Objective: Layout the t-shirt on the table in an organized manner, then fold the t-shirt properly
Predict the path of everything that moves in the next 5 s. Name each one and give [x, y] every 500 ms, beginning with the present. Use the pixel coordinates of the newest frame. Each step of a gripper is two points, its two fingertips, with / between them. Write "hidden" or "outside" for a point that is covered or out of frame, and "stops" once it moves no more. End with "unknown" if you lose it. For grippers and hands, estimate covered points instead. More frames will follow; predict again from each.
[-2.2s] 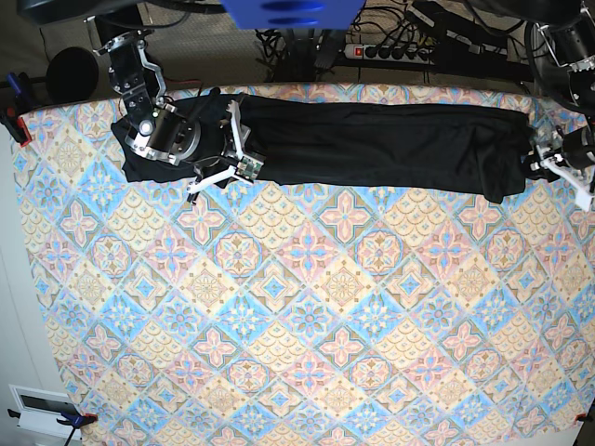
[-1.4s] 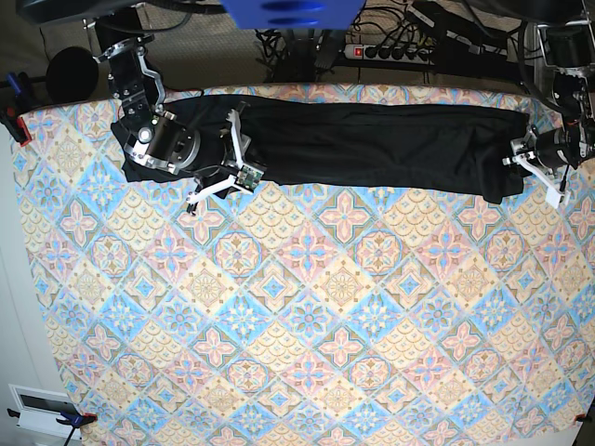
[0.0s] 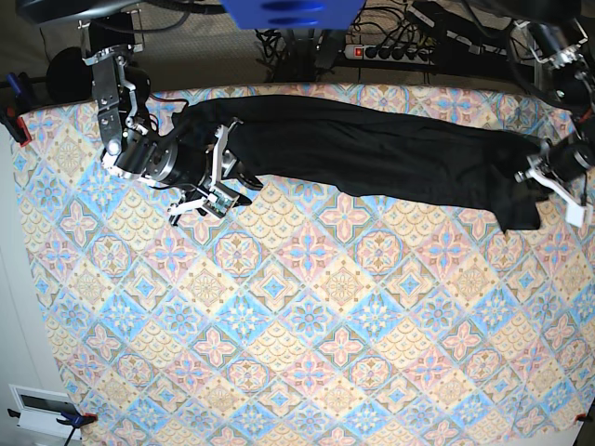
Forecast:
black t-shirt: [351, 152] [331, 148] [318, 147] [321, 147] [324, 148] [325, 148] [325, 148] [325, 148] [331, 148] [333, 151] [300, 165]
robot's left gripper: [520, 200]/[518, 200] [460, 181]/[458, 181] [398, 179]/[396, 179] [426, 187]/[409, 185] [404, 148]/[387, 143] [405, 158]/[391, 152] [453, 171]/[440, 170] [453, 171]/[440, 170] [453, 171]/[440, 170] [453, 171]/[440, 170] [449, 175]/[436, 174]
robot's right gripper: [253, 183]/[244, 195] [253, 184]/[244, 196] [245, 182]/[237, 195] [246, 182]/[237, 195] [245, 182]/[237, 195] [193, 177]/[182, 187] [180, 142]/[166, 151] [192, 130]/[176, 138] [210, 130]/[192, 138] [233, 126]/[224, 131] [197, 162]/[195, 163]

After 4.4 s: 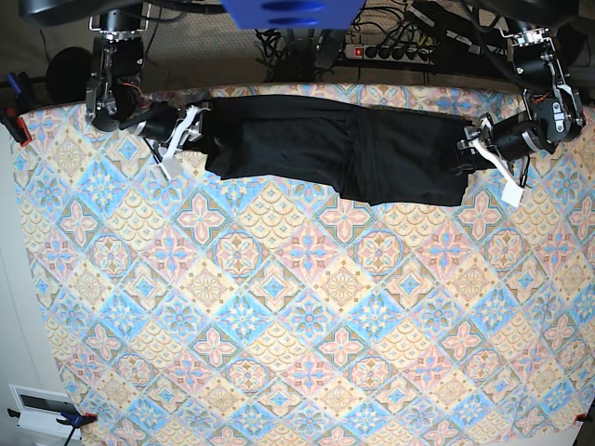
black t-shirt: [339, 149] [307, 162] [274, 176] [293, 175] [308, 173] [319, 169] [317, 170] stops
robot's left gripper: [453, 171]/[440, 170] [453, 171]/[440, 170] [440, 173]/[427, 173] [387, 157]/[386, 157] [354, 160]/[353, 160] [349, 161]/[348, 161] [365, 160]/[365, 160] [375, 158]/[371, 156] [355, 138]/[338, 132] [321, 136]/[305, 129] [353, 134]/[352, 134]
robot's right gripper: [235, 128]/[220, 134] [209, 137]/[206, 138] [152, 204]/[150, 205] [206, 221]/[204, 223] [285, 206]/[283, 209] [343, 184]/[338, 193] [334, 208]/[327, 219] [285, 198]/[278, 208] [273, 201]/[265, 211] [273, 201]/[265, 211] [263, 176]/[256, 186]

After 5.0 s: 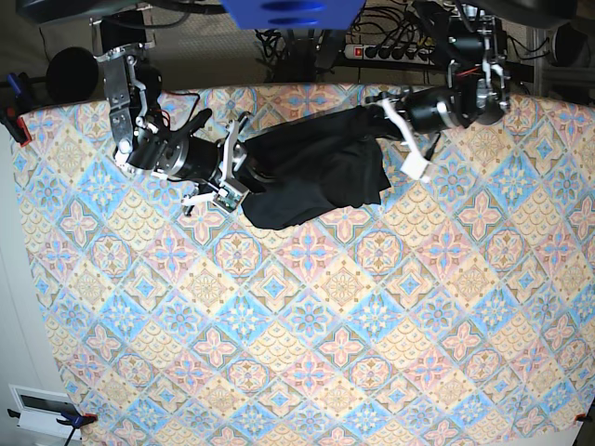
black t-shirt: [313, 168] [315, 166] [318, 163] [318, 163] [319, 163] [312, 164] [313, 164] [317, 165] [321, 165] [324, 165] [326, 165]
robot's left gripper: [353, 134]/[352, 134] [360, 111]/[359, 111] [343, 92]/[342, 92] [366, 96]/[358, 92] [408, 158]/[395, 155] [356, 184]/[340, 181] [379, 178]/[363, 175] [413, 176]/[398, 176] [356, 173]/[355, 173] [342, 156]/[341, 156] [358, 154]/[357, 154]
robot's right gripper: [263, 176]/[256, 186] [259, 152]/[252, 162] [266, 146]/[259, 159] [257, 139]/[251, 152] [260, 145]/[254, 159] [274, 132]/[269, 145] [251, 122]/[248, 133] [253, 150]/[253, 150] [258, 189]/[258, 189] [271, 172]/[271, 172] [268, 180]/[268, 180]

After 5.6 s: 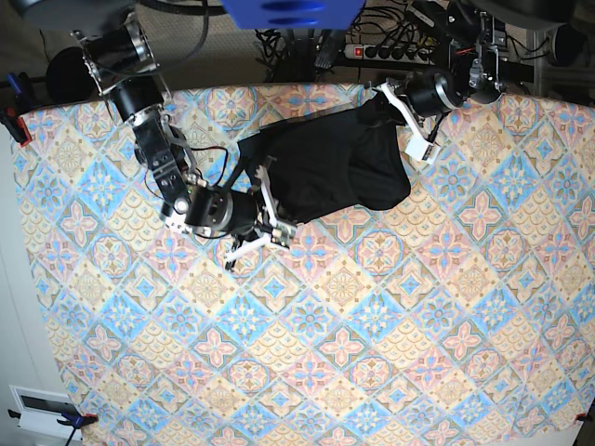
black t-shirt: [326, 164] [320, 177] [313, 190] [308, 203] [307, 217] [307, 223] [292, 225] [249, 231] [196, 236] [182, 238] [181, 237]
robot's left gripper: [361, 121]/[360, 121] [357, 117]/[356, 117] [361, 169]/[361, 169] [342, 228]/[342, 227] [359, 254]/[358, 254] [443, 211]/[442, 211] [445, 204]/[444, 204] [440, 207]/[440, 207] [432, 207]/[431, 207] [427, 207]/[426, 207] [421, 207]/[421, 207]
robot's right gripper: [285, 222]/[285, 222] [289, 221]/[289, 222] [260, 207]/[260, 207] [229, 201]/[229, 201] [259, 198]/[259, 198] [331, 213]/[331, 213] [351, 205]/[351, 205] [259, 226]/[259, 226] [216, 235]/[216, 235] [197, 217]/[197, 217] [163, 199]/[163, 199]

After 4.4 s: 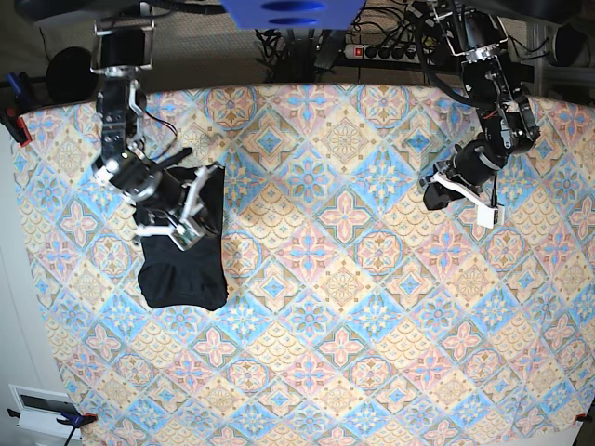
robot's left gripper: [427, 208]/[427, 208] [424, 207]/[423, 207] [422, 207]/[421, 207] [422, 208]/[421, 208] [422, 204]/[421, 204] [422, 198]/[421, 198] [442, 190]/[442, 190] [491, 101]/[491, 101] [495, 25]/[495, 25] [432, 14]/[432, 14] [396, 32]/[396, 32]
robot's right gripper: [213, 228]/[213, 228] [167, 199]/[167, 199] [152, 221]/[152, 221] [178, 273]/[178, 273] [214, 266]/[214, 266] [225, 296]/[225, 296] [193, 227]/[193, 227] [134, 132]/[134, 132] [141, 28]/[141, 28] outside [183, 15]/[183, 15]

